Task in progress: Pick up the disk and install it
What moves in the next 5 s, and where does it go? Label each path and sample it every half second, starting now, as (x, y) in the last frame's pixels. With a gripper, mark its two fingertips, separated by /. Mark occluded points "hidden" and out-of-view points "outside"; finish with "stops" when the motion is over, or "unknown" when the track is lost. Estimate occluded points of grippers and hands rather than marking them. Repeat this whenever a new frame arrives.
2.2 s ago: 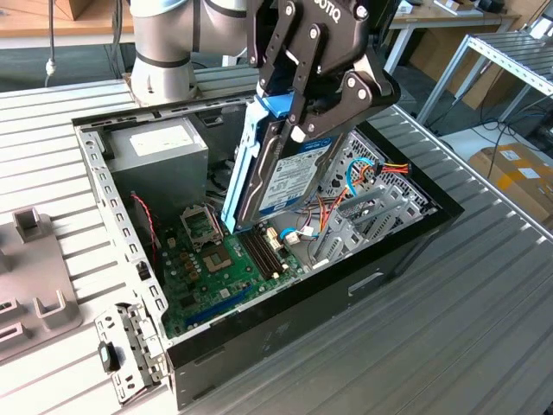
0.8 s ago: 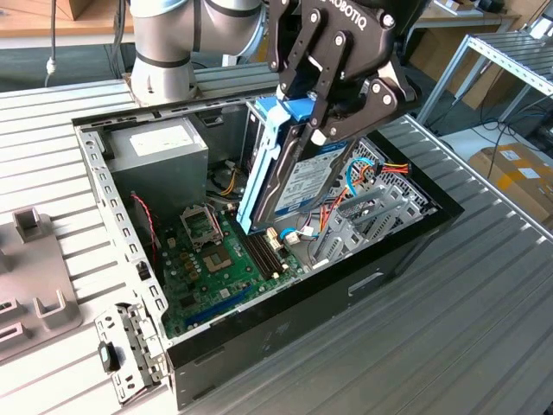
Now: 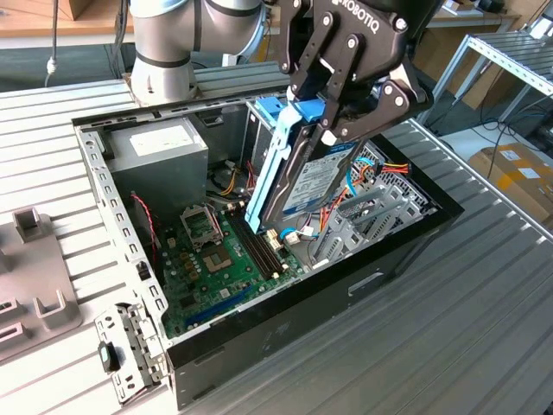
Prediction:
hard disk in blue caddy: (311, 161) (318, 162) (323, 162) (329, 163) (334, 163) (340, 164) (345, 165) (349, 165) (355, 165) (360, 166) (365, 166)
gripper: (298, 135)/(316, 157) (303, 136)/(321, 157) (308, 136)/(326, 158) (314, 137)/(332, 158) (319, 138)/(337, 159) (324, 138)/(342, 159) (330, 139)/(349, 160) (335, 139)/(353, 160) (341, 140)/(360, 161) (347, 140)/(366, 161) (352, 140)/(371, 161)

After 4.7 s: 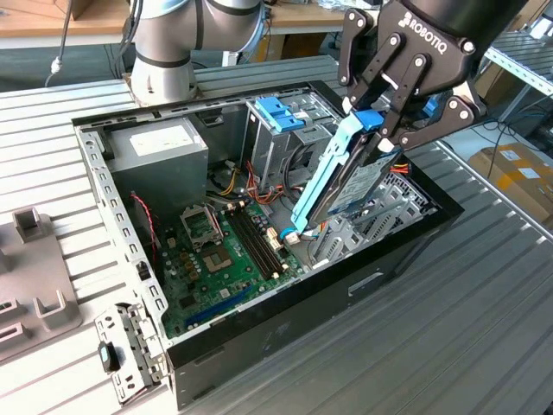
hard disk in blue caddy: (362, 166) (366, 166) (371, 166) (375, 166) (379, 165) (384, 164) (388, 162) (392, 162) (396, 161) (400, 160) (403, 160)
gripper: (349, 140)/(368, 161) (354, 141)/(373, 161) (359, 141)/(378, 161) (364, 140)/(382, 160) (369, 139)/(387, 159) (374, 138)/(392, 158) (378, 137)/(397, 156) (383, 136)/(401, 155) (387, 136)/(405, 154) (391, 135)/(409, 153) (395, 134)/(413, 152)

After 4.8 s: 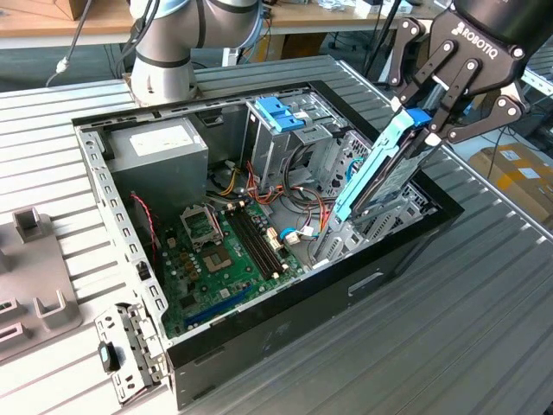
hard disk in blue caddy: (402, 160) (406, 159) (409, 158) (413, 157) (413, 157) (412, 158) (410, 159) (407, 161) (403, 164) (393, 176) (391, 178)
gripper: (393, 134)/(411, 152) (397, 133)/(415, 151) (402, 133)/(419, 150) (406, 132)/(424, 149) (407, 133)/(424, 150) (405, 133)/(422, 150) (401, 133)/(418, 150) (398, 135)/(414, 151) (396, 137)/(413, 154) (386, 154)/(402, 171) (385, 158)/(400, 174)

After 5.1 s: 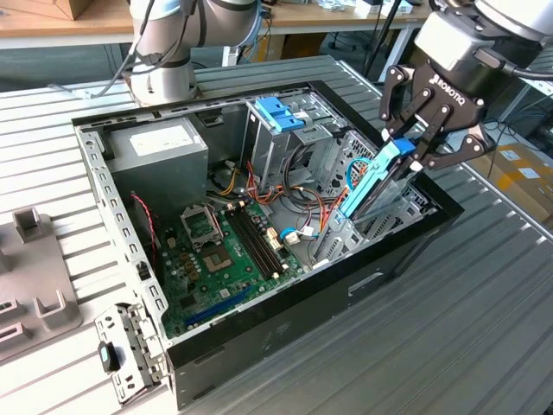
hard disk in blue caddy: (391, 178) (380, 191) (370, 205) (359, 218) (355, 223) stops
gripper: (384, 158)/(399, 174) (382, 162)/(397, 178) (381, 163)/(396, 179) (381, 163)/(396, 179) (378, 159)/(400, 182) (378, 159)/(400, 183) (378, 159)/(400, 183) (383, 165)/(394, 177) (388, 171)/(389, 172) stops

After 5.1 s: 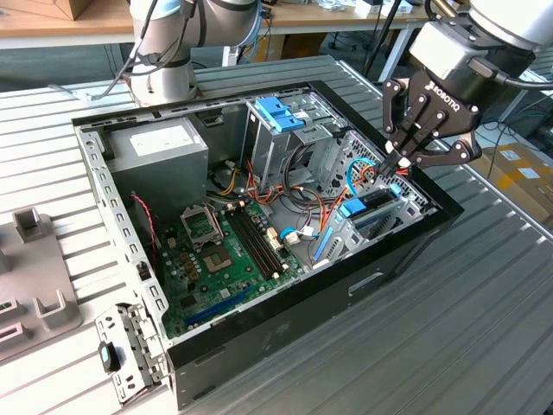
gripper: (389, 170)/(389, 171) (390, 169)/(390, 169) (391, 167)/(391, 167) (391, 165)/(392, 166) (393, 164)/(393, 164) (394, 162)/(394, 162) (395, 159)/(396, 159) (396, 158)/(397, 158) (396, 157)/(397, 158) (398, 157)/(398, 158) (403, 156)/(403, 156)

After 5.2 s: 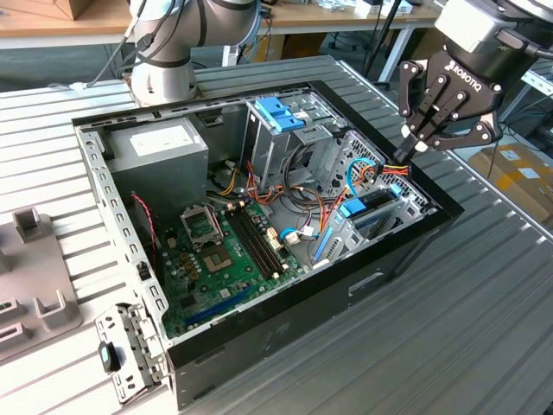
gripper: (405, 155)/(405, 156) (410, 154)/(410, 154) (414, 152)/(414, 153) (416, 152)/(417, 152) (417, 152)/(417, 153) (418, 153)/(418, 153) (419, 152)/(419, 153) (420, 152)/(421, 152) (422, 151)/(423, 151) stops

